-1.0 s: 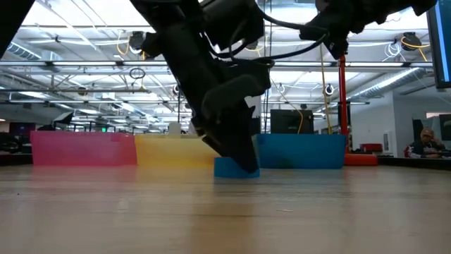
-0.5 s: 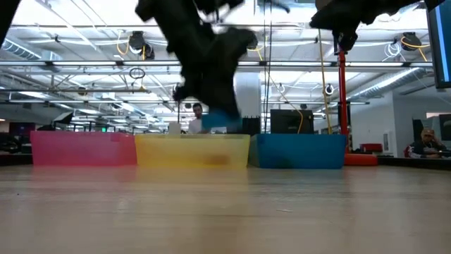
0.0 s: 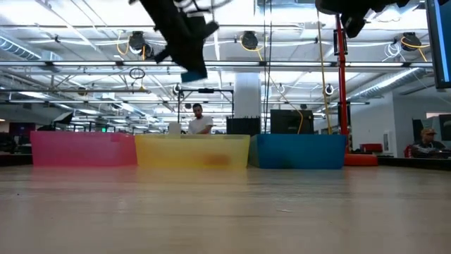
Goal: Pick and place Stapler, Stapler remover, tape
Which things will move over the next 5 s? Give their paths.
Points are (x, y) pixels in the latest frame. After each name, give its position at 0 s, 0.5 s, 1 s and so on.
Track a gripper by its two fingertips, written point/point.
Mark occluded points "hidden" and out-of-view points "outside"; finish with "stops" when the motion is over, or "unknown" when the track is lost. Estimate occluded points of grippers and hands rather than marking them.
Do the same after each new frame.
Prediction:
blue tape roll: (194, 75) (190, 127) (189, 148) (188, 160) stops
robot's left gripper: (205, 77)/(207, 76) (199, 131)/(200, 131) (194, 156)/(196, 156) (192, 150)/(200, 148) (189, 58)/(196, 43) outside (114, 26)/(104, 3) (106, 57)/(98, 40) (111, 71)/(104, 56) stops
robot's right gripper: (324, 2)/(322, 6) (321, 5)/(320, 10) (321, 5)/(320, 10) (321, 4)/(320, 9) (322, 5)/(320, 10) (345, 9)/(343, 13) (356, 17)/(354, 22) (371, 26)/(368, 31) (356, 73)/(354, 77) (355, 87)/(353, 90) (353, 76)/(351, 79)

